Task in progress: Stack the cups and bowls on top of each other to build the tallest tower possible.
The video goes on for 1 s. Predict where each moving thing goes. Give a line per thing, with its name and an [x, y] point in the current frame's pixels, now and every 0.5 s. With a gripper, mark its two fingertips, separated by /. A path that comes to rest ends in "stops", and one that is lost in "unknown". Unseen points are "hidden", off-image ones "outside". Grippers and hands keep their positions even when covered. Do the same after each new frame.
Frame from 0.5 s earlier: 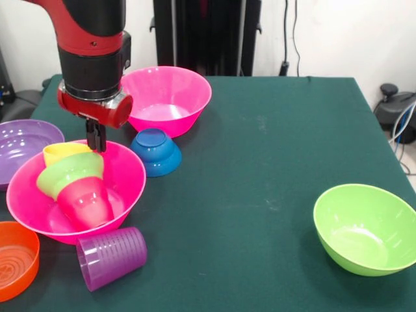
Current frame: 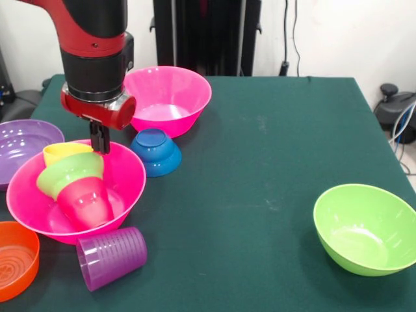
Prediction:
yellow cup: [70, 165] [70, 165] [55, 172]
small green bowl: [71, 178] [71, 178] [61, 182]
gripper: [103, 153]/[103, 153] [110, 155]/[110, 155] [88, 157]/[88, 157]

